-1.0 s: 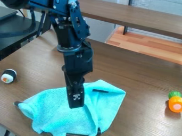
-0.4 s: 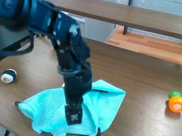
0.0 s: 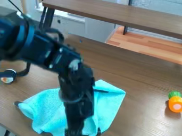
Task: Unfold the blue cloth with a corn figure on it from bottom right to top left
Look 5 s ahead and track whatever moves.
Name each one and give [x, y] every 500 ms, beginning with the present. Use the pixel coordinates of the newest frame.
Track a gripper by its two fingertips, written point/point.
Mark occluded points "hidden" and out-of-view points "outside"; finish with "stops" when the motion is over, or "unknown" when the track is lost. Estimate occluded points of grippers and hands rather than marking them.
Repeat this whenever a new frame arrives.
blue cloth: [72, 108] [72, 108] [72, 109] [72, 109] [72, 109] [72, 109] [72, 109] [72, 109] [72, 107] [71, 102] [69, 97]
black robot gripper: outside outside outside outside outside outside outside outside [73, 104]/[72, 101] [71, 76]/[69, 72] [68, 57]/[66, 55]

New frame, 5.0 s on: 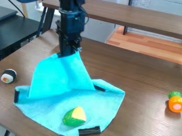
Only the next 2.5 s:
blue cloth: [69, 97] [66, 91] [65, 90] [64, 87] [65, 83] [65, 87]
green and yellow toy corn: [75, 117] [75, 117] [75, 117] [75, 116] [75, 112] [75, 112]
black robot gripper: [68, 57]/[66, 55] [66, 44]/[65, 41] [71, 45]/[69, 43] [69, 42]/[68, 39] [63, 37]/[61, 35] [64, 45]/[63, 43]

